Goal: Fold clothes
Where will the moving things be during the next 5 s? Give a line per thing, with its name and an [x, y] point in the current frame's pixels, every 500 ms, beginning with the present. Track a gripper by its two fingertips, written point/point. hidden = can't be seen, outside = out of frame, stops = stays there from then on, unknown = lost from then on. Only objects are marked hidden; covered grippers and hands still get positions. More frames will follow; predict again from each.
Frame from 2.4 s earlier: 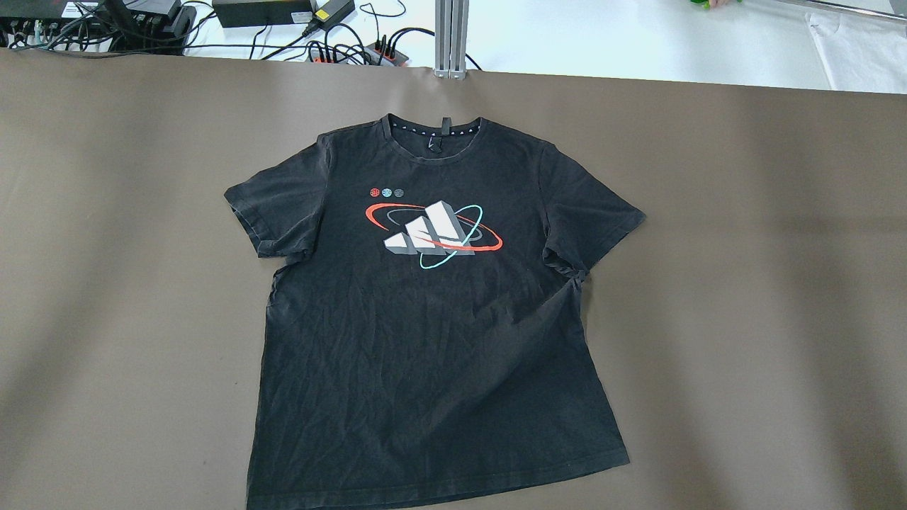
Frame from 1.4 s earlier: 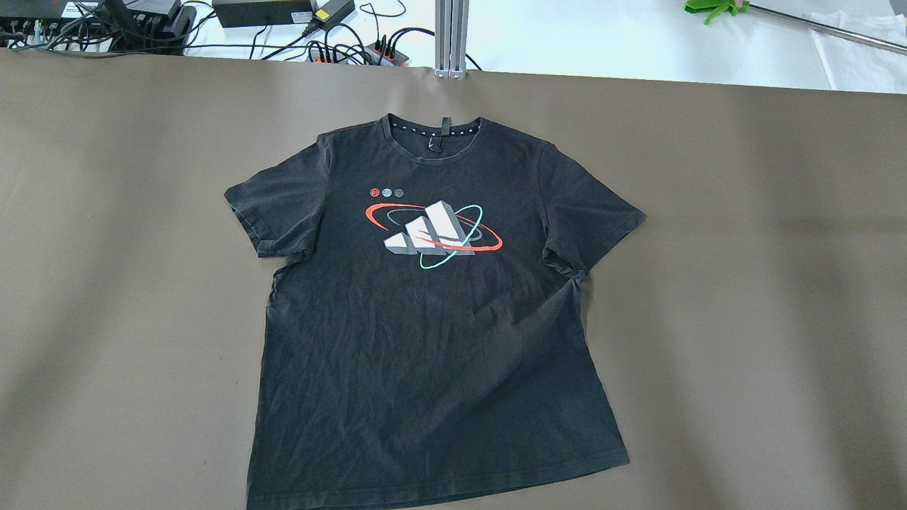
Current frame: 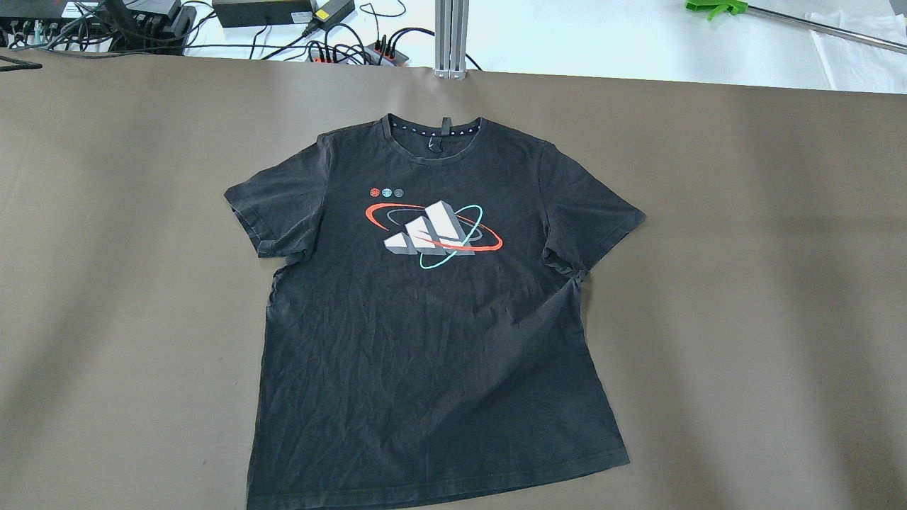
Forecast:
green-handled reacher tool: [805, 21] [805, 21] [803, 22] [796, 26] [787, 28] [784, 28] [784, 19] hidden hidden hidden hidden
robot's left gripper: outside [24, 70]/[83, 98] [151, 90]/[202, 105] [214, 96]/[259, 102] [230, 98]/[275, 103] [240, 93]/[285, 98] stops
robot's right gripper: outside outside [870, 186]/outside [774, 196]/[823, 192] [689, 201]/[733, 202] [653, 199]/[694, 202] [626, 210]/[666, 215] [613, 215]/[652, 220] [614, 216]/[641, 219] [613, 213]/[614, 213] [575, 186]/[576, 186]

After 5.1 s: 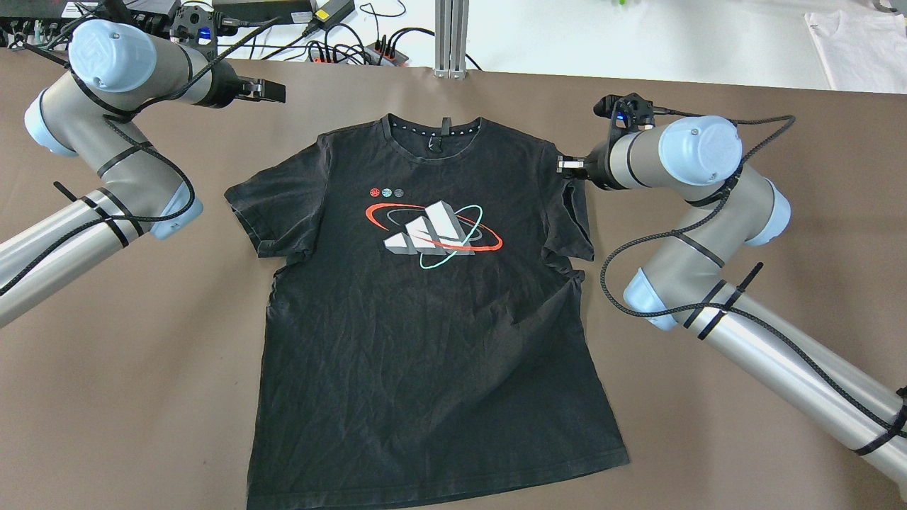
robot's left gripper: [238, 92]/[283, 97] [238, 93]/[282, 99] [238, 94]/[283, 99] [243, 95]/[287, 100] [246, 113]/[289, 119] [218, 157]/[258, 164] [226, 196]/[265, 205] [221, 192]/[260, 201] [213, 189]/[253, 197] [222, 188]/[250, 194] [236, 178]/[237, 178]
robot's right gripper: [565, 177]/[566, 177] [517, 151]/[518, 151] [493, 160]/[494, 160] [484, 158]/[504, 160] [483, 142]/[528, 150] [516, 139]/[559, 148] [523, 140]/[566, 150] [524, 140]/[567, 150] [527, 142]/[570, 151] stops

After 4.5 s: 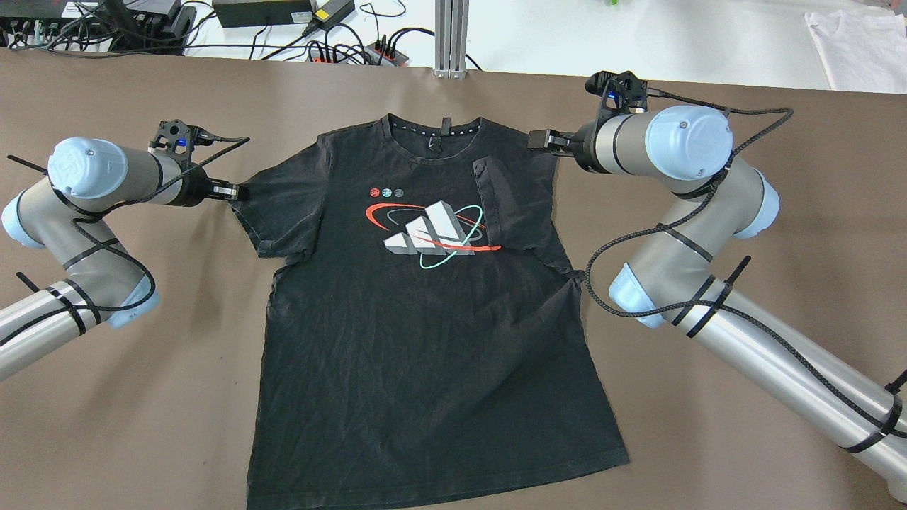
robot's left gripper: [223, 188]/[249, 193] [237, 178]/[237, 178] [247, 169]/[248, 169] [282, 159]/[283, 159] [359, 149]/[360, 149] [381, 154]/[382, 154] [388, 155]/[388, 155] [386, 153]/[399, 153] [376, 146]/[422, 144] [332, 184]/[380, 178] [278, 221]/[324, 209]
robot's right gripper: [531, 145]/[574, 154] [530, 145]/[574, 154] [531, 145]/[575, 154] [533, 146]/[576, 156] [536, 149]/[579, 158] [538, 151]/[581, 160] [542, 154]/[585, 163] [544, 155]/[587, 164] [543, 159]/[586, 165] [553, 189]/[596, 193] [588, 243]/[628, 248]

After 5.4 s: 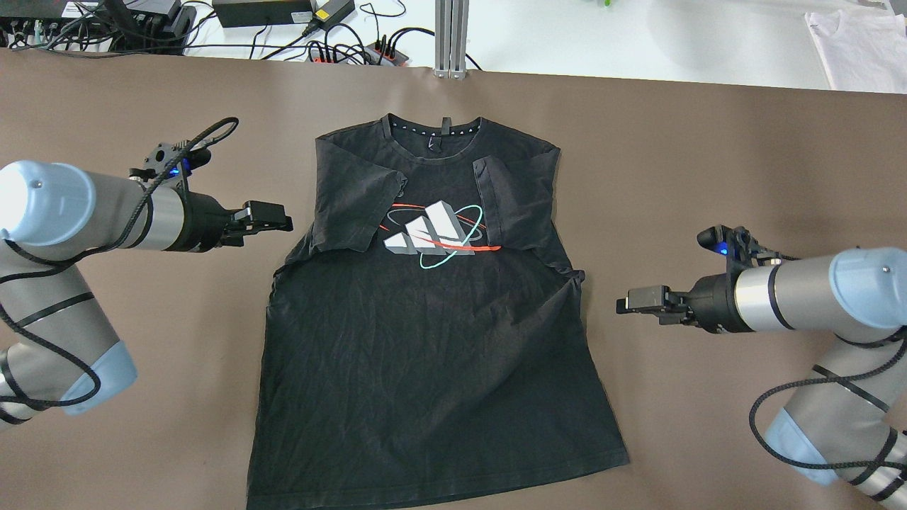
robot's left gripper: [241, 240]/[286, 227] [226, 283]/[269, 269] [246, 310]/[289, 296] [250, 316]/[293, 302] [252, 316]/[295, 303] [251, 316]/[295, 302] [251, 316]/[295, 302] [250, 335]/[294, 323] [248, 404]/[293, 391] [235, 450]/[281, 438] [232, 477]/[278, 466]
robot's right gripper: [611, 294]/[650, 305] [601, 364]/[638, 376] [588, 401]/[626, 410] [592, 434]/[631, 441] [590, 445]/[630, 452] [588, 448]/[625, 455] [596, 451]/[606, 453] [599, 452]/[600, 452] [593, 449]/[595, 449] stops

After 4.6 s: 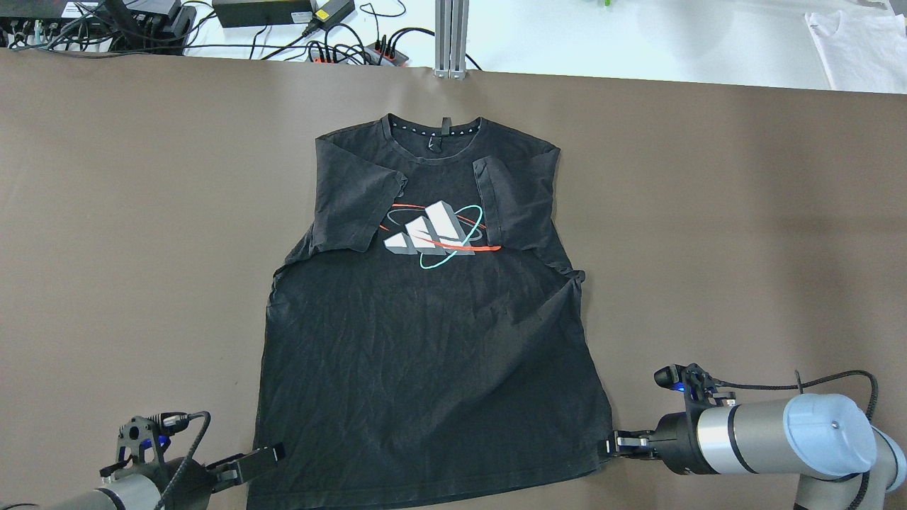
black printed T-shirt: [431, 320] [430, 320] [429, 320] [428, 320] [428, 320] [429, 322] [429, 325] [429, 348] [429, 376] [429, 387] [433, 363]
robot's left gripper: [234, 461]/[280, 450] [231, 478]/[277, 468] [230, 486]/[277, 477] [235, 497]/[277, 490] [256, 491]/[265, 490] [263, 490]/[264, 490] [247, 455]/[248, 455] [251, 461]/[252, 461] outside outside [218, 434]/[219, 434]
robot's right gripper: [591, 447]/[592, 447] [588, 446]/[589, 446] [584, 445]/[585, 445] [583, 445]/[584, 445] [583, 444]/[584, 445] [582, 445]/[583, 445] [588, 444]/[589, 445] [593, 480]/[594, 480] outside outside [630, 424]/[630, 425]

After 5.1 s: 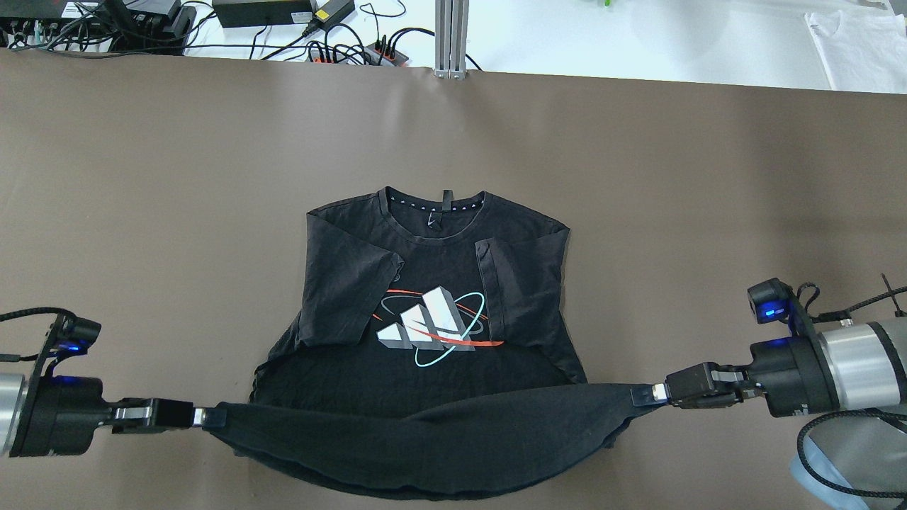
black printed T-shirt: [434, 357] [434, 343] [429, 319] [429, 308] [429, 304] [428, 300] [429, 298] [429, 296] [429, 288] [428, 277] [429, 275]
robot's left gripper: [227, 411]/[228, 411] [224, 346]/[225, 345] [218, 308]/[219, 307] [260, 256]/[261, 255] [257, 234]/[258, 233] [263, 216]/[264, 216] [275, 209]/[276, 208] [283, 203]/[284, 202] [273, 197]/[274, 197] [262, 188]/[263, 188] [278, 178]/[279, 177]
robot's right gripper: [625, 407]/[626, 408] [609, 354]/[609, 355] [601, 302]/[601, 303] [596, 267]/[597, 267] [596, 248]/[597, 249] [601, 236]/[602, 237] [597, 221]/[598, 222] [586, 212]/[587, 212] [587, 211]/[588, 211] [602, 209]/[603, 210] [590, 198]/[591, 198]

